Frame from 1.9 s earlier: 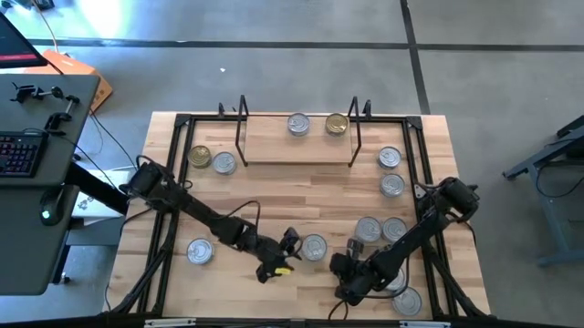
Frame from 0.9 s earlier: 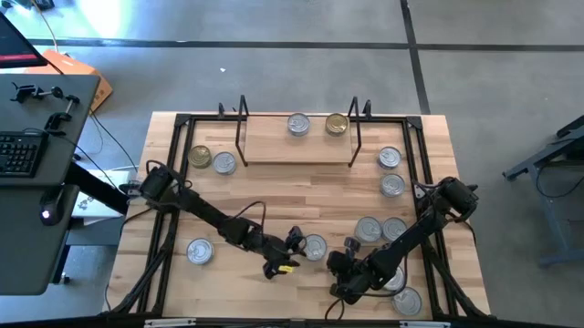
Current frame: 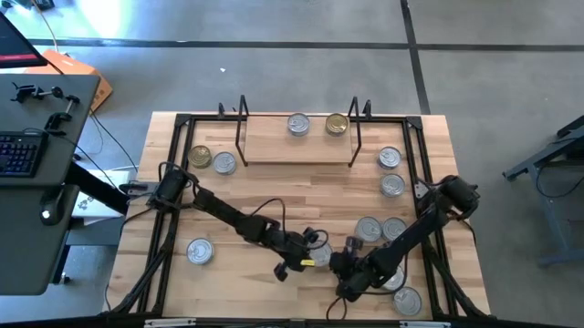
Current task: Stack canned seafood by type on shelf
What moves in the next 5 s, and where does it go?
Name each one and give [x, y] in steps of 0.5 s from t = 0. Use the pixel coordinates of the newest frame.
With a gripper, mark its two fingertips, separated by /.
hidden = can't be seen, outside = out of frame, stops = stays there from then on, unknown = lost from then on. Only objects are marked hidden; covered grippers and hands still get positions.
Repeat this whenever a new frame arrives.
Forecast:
silver can: [318, 252] [319, 250] [320, 248] [321, 247] [322, 246] [322, 246] [320, 246] [312, 241] hidden hidden hidden
robot's left gripper: [312, 265]/[312, 265] [318, 258]/[318, 258] [319, 255]/[319, 255] [322, 247]/[322, 248] [323, 240]/[318, 251] [321, 236]/[316, 247] [317, 238]/[314, 245] [304, 233]/[302, 240] [276, 187]/[277, 194] [275, 142]/[275, 149] [265, 126]/[266, 133]
robot's right gripper: [336, 269]/[336, 264] [336, 262]/[338, 253] [327, 261]/[328, 244] [323, 250]/[324, 241] [323, 246]/[326, 239] [321, 248]/[323, 241] [318, 249]/[321, 241] [318, 259]/[322, 242] [327, 257]/[333, 241] stops

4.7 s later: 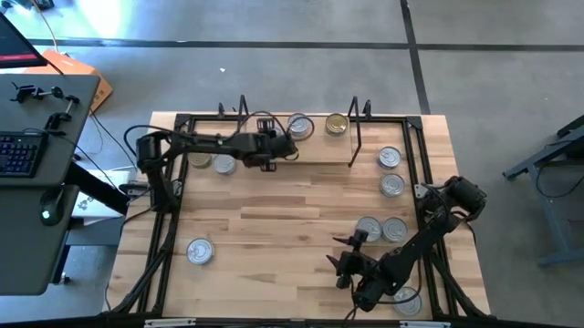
silver can: [368, 230] [368, 230] [368, 230] [368, 230] [363, 230] [349, 230] [337, 232] stops
robot's left gripper: [271, 134]/[271, 141] [264, 125]/[265, 133] [267, 129]/[269, 142] [270, 126]/[275, 140] [298, 183]/[300, 200] [279, 193]/[284, 209] [219, 195]/[228, 209] [206, 171]/[212, 175] [197, 152]/[201, 154] [199, 156]/[199, 156] [203, 185]/[203, 185]
robot's right gripper: [327, 255]/[333, 239] [327, 254]/[333, 238] [327, 254]/[333, 238] [332, 259]/[336, 242] [369, 245]/[374, 235] [348, 239]/[350, 235] [326, 223]/[327, 221] [318, 219]/[318, 218] [317, 227]/[317, 225] [318, 243]/[318, 241] [319, 250]/[320, 248]

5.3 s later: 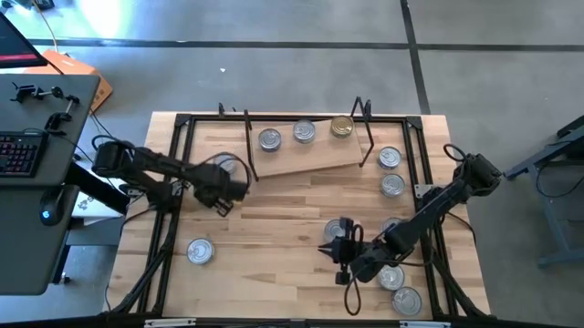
gold can: hidden hidden hidden hidden [238, 218] [254, 218] [269, 219] [276, 210] [278, 208] [283, 208] [287, 208]
robot's left gripper: [205, 199]/[205, 199] [211, 212]/[211, 212] [214, 214]/[214, 214] [215, 214]/[215, 214] [233, 221]/[233, 221] [247, 227]/[247, 227] [263, 225]/[263, 225] [271, 217]/[271, 223] [271, 219]/[269, 228] [275, 212]/[273, 220] [284, 220]/[284, 220]
robot's right gripper: [318, 248]/[318, 247] [299, 206]/[301, 199] [276, 183]/[276, 172] [264, 171]/[264, 162] [261, 167]/[262, 158] [261, 176]/[262, 161] [292, 196]/[290, 181] [317, 243]/[317, 229] [310, 248]/[309, 234] [302, 243]/[300, 228] [298, 237]/[295, 221]

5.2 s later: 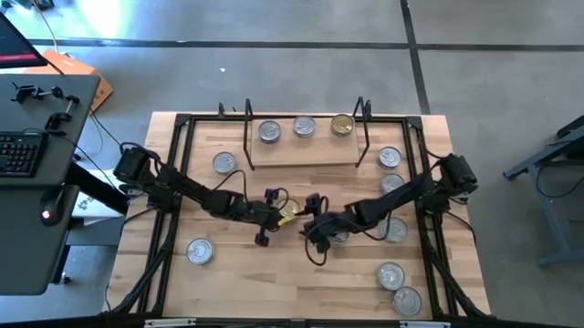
gold can: [288, 209] [291, 209] [302, 198] [328, 164] [342, 144] [343, 148] stops
robot's left gripper: [287, 219]/[287, 219] [292, 218]/[292, 218] [280, 209]/[280, 210] [265, 213]/[266, 214] [264, 213]/[264, 213] [264, 213]/[264, 213] [264, 213]/[264, 214] [263, 218]/[263, 219] [259, 229]/[259, 229] [266, 240]/[266, 241] [294, 243]/[295, 243]
robot's right gripper: [298, 231]/[295, 215] [296, 221]/[294, 208] [296, 218]/[296, 212] [327, 167]/[328, 161] [334, 156]/[336, 150] [336, 164]/[340, 149] [338, 154]/[342, 143] [326, 191]/[328, 182] [342, 242]/[345, 235] [356, 254]/[359, 246] [361, 240]/[364, 233]

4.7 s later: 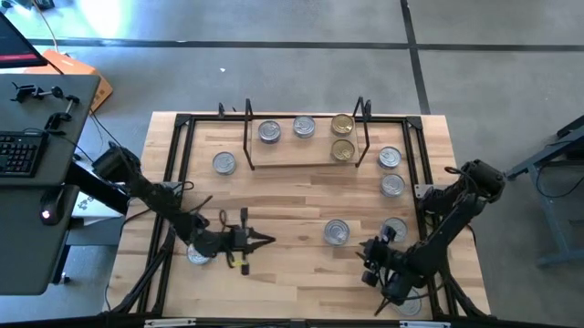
silver can: [224, 163] [224, 163] [224, 163] [224, 163] [224, 163] hidden hidden [256, 220] [256, 220] [258, 220] [264, 221]
robot's left gripper: [276, 239]/[276, 239] [297, 235]/[297, 237] [266, 205]/[269, 212] [223, 180]/[231, 188] [220, 164]/[227, 173] [222, 170]/[226, 176] [233, 202]/[233, 202] [266, 232]/[266, 232] [263, 235]/[263, 235] [255, 226]/[253, 234] [264, 232]/[264, 233]
robot's right gripper: [356, 251]/[359, 244] [367, 233]/[371, 226] [345, 241]/[351, 228] [340, 240]/[345, 226] [340, 240]/[345, 226] [340, 242]/[345, 229] [331, 253]/[334, 238] [302, 260]/[300, 244] [297, 258]/[295, 242] [298, 259]/[295, 244] [294, 253]/[291, 237]

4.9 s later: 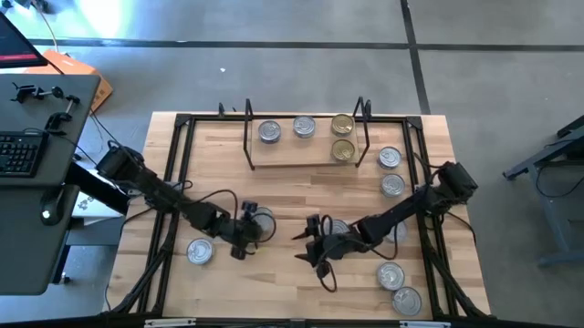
silver can: [262, 220] [274, 226] [283, 231] [285, 231] [290, 224] [304, 185] [307, 150] stops
robot's left gripper: [261, 231]/[261, 232] [274, 236]/[274, 236] [282, 238]/[282, 238] [285, 231]/[285, 232] [264, 215]/[264, 216] [255, 211]/[256, 212] [251, 200]/[252, 202] [252, 204]/[253, 205] [251, 211]/[252, 212] [252, 211]/[253, 212] [260, 211]/[260, 213]
robot's right gripper: [295, 255]/[292, 240] [290, 248]/[286, 235] [285, 245]/[282, 232] [285, 238]/[284, 231] [288, 235]/[289, 227] [301, 187]/[302, 180] [305, 157]/[305, 151] [300, 164]/[300, 149] [286, 209]/[288, 192] [370, 235]/[376, 225] [392, 241]/[392, 241]

